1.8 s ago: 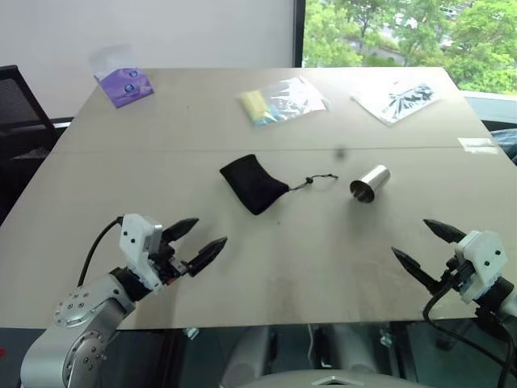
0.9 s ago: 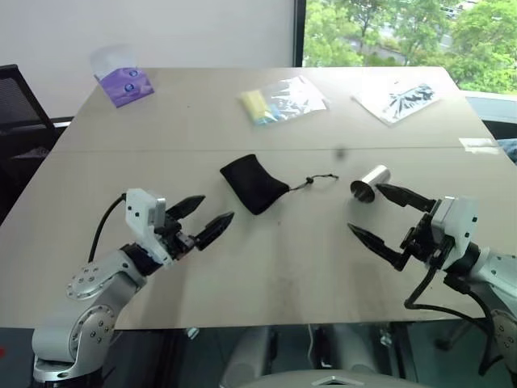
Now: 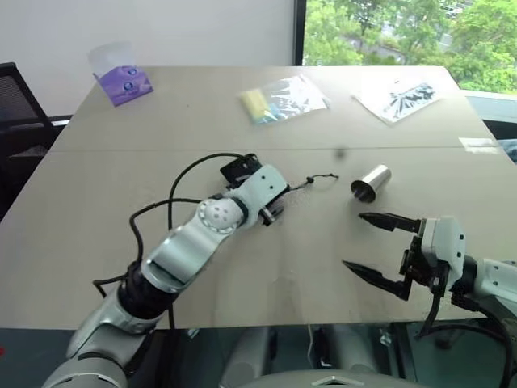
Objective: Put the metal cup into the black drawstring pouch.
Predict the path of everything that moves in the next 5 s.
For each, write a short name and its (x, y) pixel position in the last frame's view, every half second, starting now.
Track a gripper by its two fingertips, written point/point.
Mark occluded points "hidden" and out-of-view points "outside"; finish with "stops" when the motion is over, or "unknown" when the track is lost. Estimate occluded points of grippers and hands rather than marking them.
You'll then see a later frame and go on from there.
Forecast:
black drawstring pouch: (253, 183) (253, 182) (241, 175) (232, 173) (228, 172) (233, 178) (237, 177) (241, 176) (244, 176) stops
metal cup: (371, 183) (371, 183) (371, 183) (371, 183) (371, 183) (368, 182) (369, 181) (371, 181) (372, 180) (353, 176) (333, 172)
left gripper: (263, 183)/(284, 202) (261, 178)/(275, 191) (245, 181)/(253, 188) (235, 184)/(239, 189) (229, 182)/(232, 187) (238, 177)/(240, 181) (243, 175)/(245, 180) (248, 174)/(250, 178) (253, 174)/(255, 179) (252, 170)/(254, 175) (251, 166)/(253, 172)
right gripper: (342, 260)/(359, 214) (343, 260)/(359, 213) (339, 257)/(356, 211) (333, 258)/(350, 211) (325, 255)/(344, 210) (322, 240)/(344, 199) (337, 221)/(358, 190) (352, 203)/(372, 181) (364, 187)/(380, 175) (349, 178)/(361, 167) (335, 169)/(342, 159)

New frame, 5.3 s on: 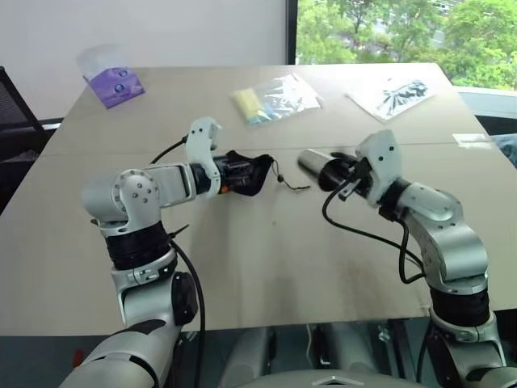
black drawstring pouch: (245, 172) (232, 173) (223, 179) (225, 177) (232, 166) (239, 155) (250, 147) (254, 146) (255, 146) (257, 147) (259, 146)
metal cup: (322, 169) (270, 182) (253, 181) (254, 179) (255, 180) (257, 182) (258, 180) (257, 183) (275, 188) (298, 197) (307, 200)
left gripper: (250, 164)/(253, 170) (237, 163)/(239, 169) (230, 171)/(233, 176) (235, 173)/(237, 178) (249, 174)/(251, 179) (262, 175)/(265, 180) (256, 164)/(265, 170) (238, 152)/(256, 159) (228, 157)/(250, 170) (229, 160)/(249, 180) (242, 150)/(260, 169)
right gripper: (326, 164)/(330, 154) (278, 176)/(283, 166) (261, 177)/(266, 168) (261, 177)/(267, 168) (261, 179)/(267, 170) (262, 181)/(267, 172) (264, 180)/(270, 170) (263, 182)/(269, 173) (281, 186)/(286, 177) (304, 194)/(309, 185) (313, 197)/(318, 188)

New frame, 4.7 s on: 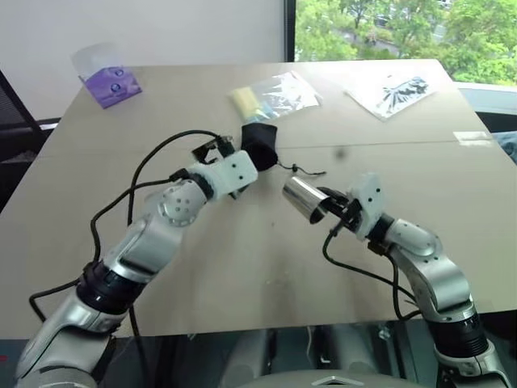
black drawstring pouch: (259, 146) (259, 146) (261, 148) (267, 153) (270, 156) (268, 155) (264, 152) (261, 152) (259, 158) (259, 161) (262, 163)
metal cup: (306, 200) (307, 200) (299, 190) (294, 176) (285, 180) hidden hidden hidden hidden hidden hidden
left gripper: (232, 157)/(252, 179) (249, 145)/(265, 163) (260, 148)/(270, 159) (271, 150)/(276, 157) (282, 157)/(284, 163) (286, 158)/(288, 164) stops
right gripper: (313, 197)/(317, 188) (313, 197)/(318, 188) (306, 187)/(311, 178) (301, 175)/(307, 167) (290, 180)/(296, 173) (278, 178)/(285, 171) (271, 165)/(277, 157) (267, 160)/(272, 152) stops

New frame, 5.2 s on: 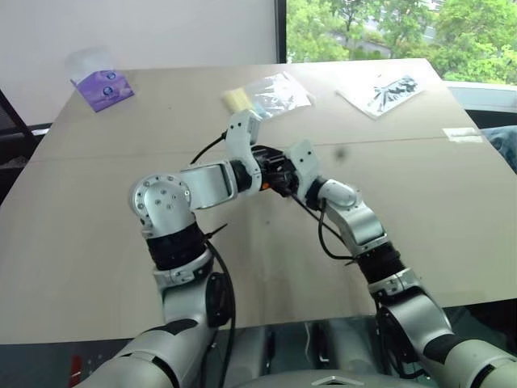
black drawstring pouch: (263, 166) (265, 162) (244, 152) (234, 141) (239, 149) (240, 151) (235, 151) (235, 151) (238, 151) (242, 146) (242, 144)
metal cup: hidden hidden hidden (235, 141) (235, 152) (233, 154) (229, 154) (229, 154) (233, 154) (237, 149) (237, 145)
left gripper: (289, 159)/(292, 165) (285, 152)/(288, 158) (231, 139)/(232, 144) (221, 122)/(223, 126) (226, 124)/(227, 129) (228, 126)/(230, 131) (233, 127)/(235, 132) (232, 126)/(234, 131) (233, 126)/(236, 131) (236, 121)/(238, 126) (233, 118)/(235, 123)
right gripper: (264, 162)/(270, 152) (259, 167)/(267, 149) (273, 152)/(299, 122) (274, 168)/(298, 138) (276, 178)/(299, 149) (258, 196)/(282, 173) (246, 191)/(262, 178) (250, 181)/(258, 175) (244, 179)/(251, 172) (244, 171)/(249, 167) (242, 166)/(246, 162)

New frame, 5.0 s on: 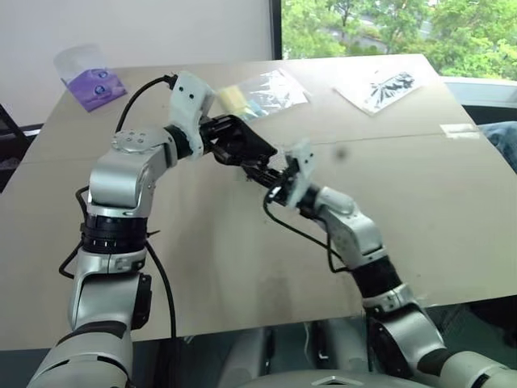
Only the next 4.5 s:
black drawstring pouch: (242, 144) (259, 150) (282, 158) (304, 166) (303, 168) (302, 168) (299, 169) (296, 172) stops
metal cup: (237, 145) (257, 151) (284, 158) (310, 165) (310, 167) (309, 167) (302, 169) hidden hidden hidden
left gripper: (233, 118)/(235, 123) (248, 117)/(255, 124) (266, 116)/(280, 126) (285, 115)/(305, 129) (321, 97)/(342, 109) (343, 98)/(352, 106) (331, 131)/(334, 136) (304, 147)/(314, 157) (280, 146)/(301, 165) (237, 158)/(267, 175)
right gripper: (242, 166)/(246, 162) (279, 145)/(282, 140) (308, 121)/(310, 114) (338, 97)/(338, 89) (343, 93)/(343, 86) (341, 91)/(341, 84) (369, 80)/(370, 72) (401, 109)/(410, 96) (406, 167)/(427, 148) (410, 227)/(439, 204)

